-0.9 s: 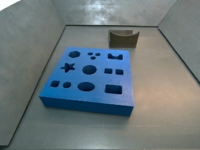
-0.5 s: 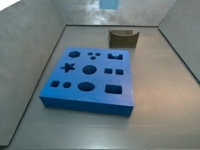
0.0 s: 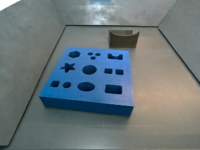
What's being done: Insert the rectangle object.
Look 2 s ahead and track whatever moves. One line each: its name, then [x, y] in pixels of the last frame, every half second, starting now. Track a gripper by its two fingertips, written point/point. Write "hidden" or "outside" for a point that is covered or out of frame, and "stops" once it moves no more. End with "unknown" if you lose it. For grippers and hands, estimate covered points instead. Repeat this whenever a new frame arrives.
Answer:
light blue rectangular block: [100, 1] [113, 21] [115, 47] [115, 63] [115, 71]
gripper: outside [127, 15]/[105, 14] [124, 50]/[105, 49] [125, 64]/[109, 62] [124, 71]/[108, 70]

